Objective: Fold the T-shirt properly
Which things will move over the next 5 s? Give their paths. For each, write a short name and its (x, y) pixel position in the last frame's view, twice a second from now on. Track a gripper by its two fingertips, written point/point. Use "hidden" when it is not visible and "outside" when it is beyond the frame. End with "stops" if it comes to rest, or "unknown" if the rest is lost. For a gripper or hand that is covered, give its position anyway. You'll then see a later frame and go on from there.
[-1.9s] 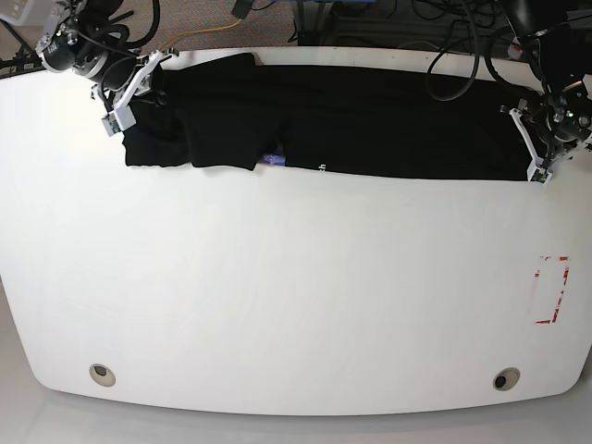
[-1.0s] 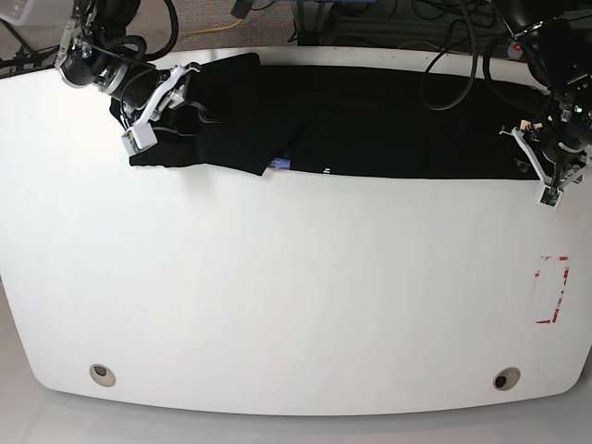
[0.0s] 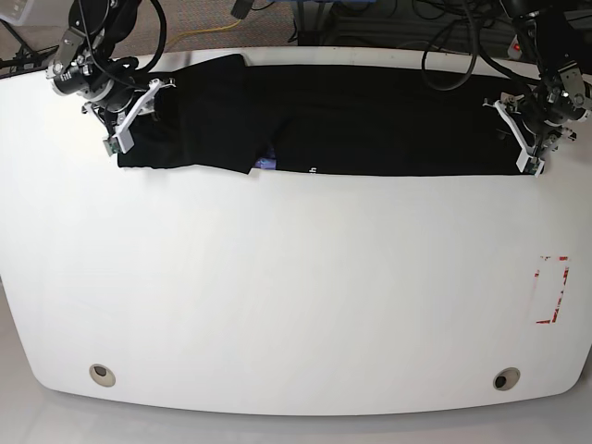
black printed T-shirt: (321, 120) (318, 116) (314, 109) (315, 115) (312, 136) (310, 151) (313, 150) (313, 150) (311, 152) (287, 153) (264, 152)
robot's left gripper: (518, 145)/(497, 137) (515, 145)/(495, 137) (516, 144)/(496, 137) (522, 175)/(500, 167) (522, 141)/(502, 135) (500, 163)/(480, 156) (547, 149)/(521, 150) (523, 152)/(498, 155) (514, 159)/(509, 158) (392, 168)/(386, 164) (349, 171)/(334, 158)
robot's right gripper: (162, 117)/(148, 120) (118, 105)/(115, 105) (134, 80)/(98, 83) (160, 110)/(131, 115) (166, 116)/(153, 116) (150, 168)/(137, 168) (150, 162)/(137, 163) (153, 162)/(140, 162) stops

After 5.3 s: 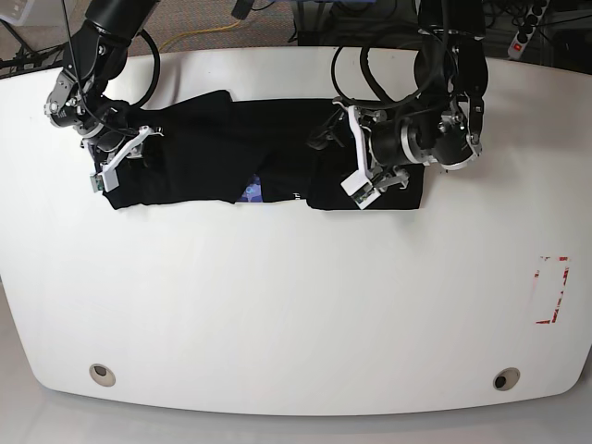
black printed T-shirt: (264, 152) (265, 150) (263, 149) (261, 149) (260, 156) (259, 164) (279, 168) (311, 170) (324, 173) (340, 171) (349, 169)
robot's left gripper: (327, 177)/(306, 154) (391, 209)/(366, 187) (416, 171)/(393, 153) (404, 179)/(385, 161) (415, 168)/(397, 156) (401, 170)/(384, 158) (395, 172)/(378, 160) (395, 172)/(378, 160) (395, 172)/(378, 160) (420, 178)/(402, 172) (502, 188)/(483, 185)
robot's right gripper: (156, 163)/(143, 163) (145, 164)/(130, 162) (97, 182)/(66, 171) (120, 176)/(93, 163) (147, 167)/(129, 162) (128, 172)/(125, 172) (233, 194)/(230, 194) (312, 205)/(310, 207) (368, 209)/(366, 210) (376, 213)/(345, 222) (356, 169)/(328, 183)

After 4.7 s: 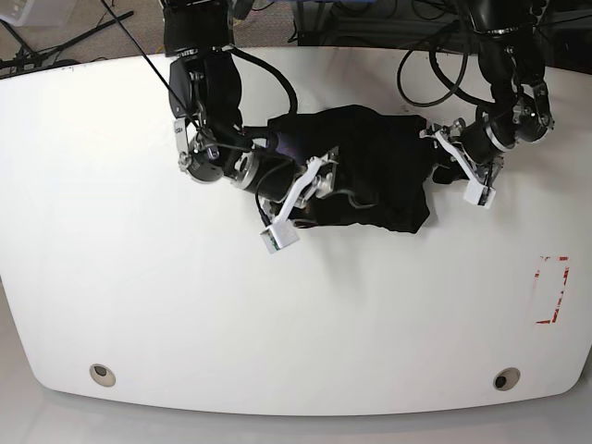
black printed T-shirt: (348, 169) (351, 169) (351, 169) (351, 169) (352, 168) (353, 167) (353, 166) (353, 166) (363, 190) (376, 195) (393, 197)
robot's left gripper: (442, 188)/(423, 182) (528, 190)/(508, 186) (518, 198)/(498, 189) (393, 177)/(374, 161) (399, 164)/(381, 148) (424, 160)/(407, 144) (460, 187)/(438, 174) (404, 142)/(385, 128) (422, 207)/(404, 196) (459, 258)/(439, 243) (410, 226)/(376, 206)
robot's right gripper: (367, 202)/(336, 215) (363, 158)/(337, 172) (398, 138)/(371, 162) (316, 217)/(288, 229) (323, 203)/(313, 205) (267, 215)/(257, 216) (268, 231)/(256, 236) (277, 215)/(267, 221) (269, 178)/(260, 185) (340, 140)/(331, 149) (310, 155)/(300, 163)

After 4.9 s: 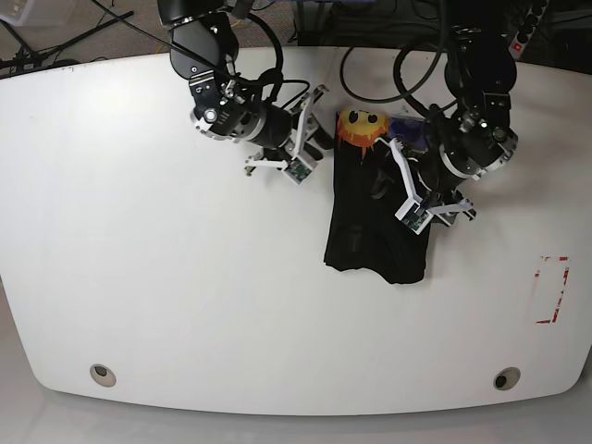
black printed T-shirt: (384, 196) (429, 198) (485, 196) (581, 176) stops
robot's left gripper: (404, 225)/(379, 205) (402, 210)/(367, 199) (516, 199)/(484, 190) outside/(567, 177) (590, 217)/(562, 204) (505, 222)/(470, 215) (483, 136)/(446, 131) (469, 35)/(432, 31) outside outside outside
robot's right gripper: (328, 150)/(318, 158) (281, 168)/(271, 175) (275, 179)/(264, 187) (276, 180)/(265, 188) (262, 180)/(250, 188) (207, 217)/(195, 222) (174, 151)/(162, 153) (171, 61)/(160, 63) outside outside outside

